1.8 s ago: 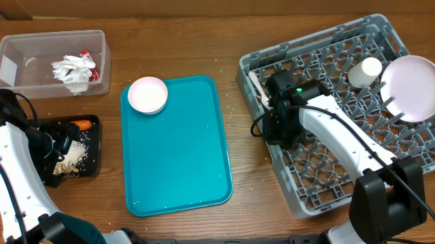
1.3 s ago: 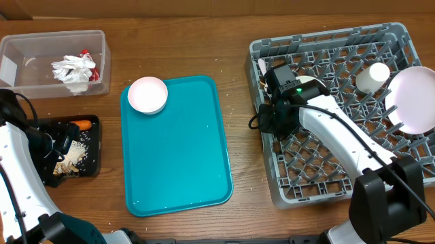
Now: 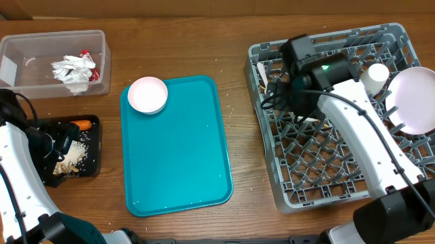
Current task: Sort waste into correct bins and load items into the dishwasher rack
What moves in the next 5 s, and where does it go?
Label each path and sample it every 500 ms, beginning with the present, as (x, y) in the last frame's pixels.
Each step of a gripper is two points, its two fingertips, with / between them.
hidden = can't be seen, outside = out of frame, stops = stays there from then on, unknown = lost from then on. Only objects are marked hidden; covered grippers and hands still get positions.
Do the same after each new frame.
white bowl: (307, 101) (307, 101) (307, 101) (310, 110) (322, 108) (338, 101) (338, 102) (338, 103) (338, 104) (341, 106) (347, 115)
robot's right gripper: (271, 105)/(305, 111) (282, 104)/(301, 107) (283, 106)/(297, 108) (291, 114)/(292, 114) (312, 94)/(312, 94) (330, 92)/(330, 92) (329, 90)/(329, 90) (342, 96)/(342, 96) (340, 99)/(340, 99) (349, 99)/(349, 101) (371, 115)/(372, 117)

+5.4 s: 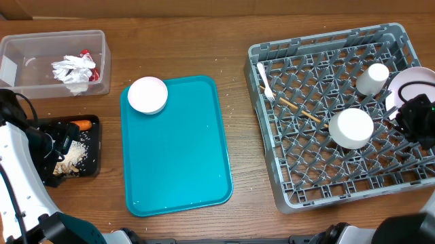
robot's right gripper: (391, 121)/(395, 127) (320, 105)/(344, 121) (215, 118)/(248, 115) (218, 140)/(249, 139) (253, 123)/(282, 124) (256, 128)/(279, 130) (259, 124)/(270, 125) (261, 118)/(266, 118) (257, 116)/(269, 117) (247, 103)/(269, 106) (176, 93)/(207, 92)

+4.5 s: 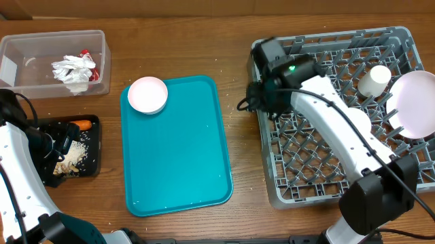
small pink bowl: (148, 96) (148, 96) (148, 96) (148, 96) (148, 96) (150, 98) (154, 101) (156, 102) hidden hidden (178, 104)
robot's right gripper: (247, 103)/(269, 106) (176, 93)/(207, 92) (155, 83)/(182, 86) (159, 89)/(180, 93) (159, 93)/(177, 96) (160, 96)/(178, 99) (164, 99)/(180, 102) (190, 102)/(196, 103) (195, 97)/(204, 98) (154, 119)/(172, 111) (163, 121)/(177, 114)

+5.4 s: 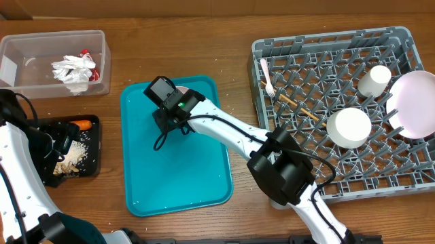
small pink bowl: (178, 104) (179, 106) (223, 90) (267, 76) (310, 66) (322, 64) (315, 69) (307, 73) (312, 82) (320, 93) (322, 97)
robot's right gripper: (165, 120)/(173, 116) (169, 122)/(173, 120) (179, 102)/(179, 102) (255, 64)/(255, 64) (322, 46)/(322, 47) (327, 62)/(327, 62) (318, 67)/(318, 67) (307, 65)/(307, 66) (314, 66)/(315, 68) (346, 68)/(349, 72) (365, 68)/(369, 73)

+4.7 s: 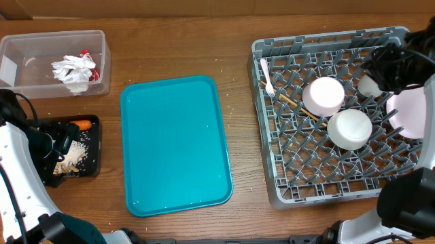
robot's left gripper: (66, 178)/(80, 141) (66, 178)/(80, 141) (66, 178)/(80, 141) (66, 178)/(80, 141) (66, 178)/(80, 141) (88, 174)/(97, 136) (88, 178)/(105, 142) (75, 165)/(94, 131) stops
robot's right gripper: (362, 67)/(365, 72) (347, 72)/(354, 78) (307, 93)/(344, 110) (311, 89)/(347, 108) (311, 89)/(347, 108) (311, 89)/(347, 108) (311, 89)/(347, 108) (311, 89)/(347, 108) (311, 89)/(347, 108) (342, 91)/(379, 110) (326, 129)/(355, 136)

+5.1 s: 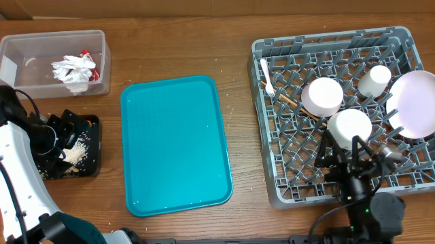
robot's left gripper: (73, 163)/(92, 130) (73, 163)/(92, 130) (73, 163)/(92, 130) (73, 163)/(92, 130) (73, 163)/(92, 130) (66, 168)/(90, 135) (106, 115)/(148, 114) (120, 132)/(158, 137) (121, 142)/(160, 148) (122, 137)/(160, 143) (119, 142)/(156, 145)

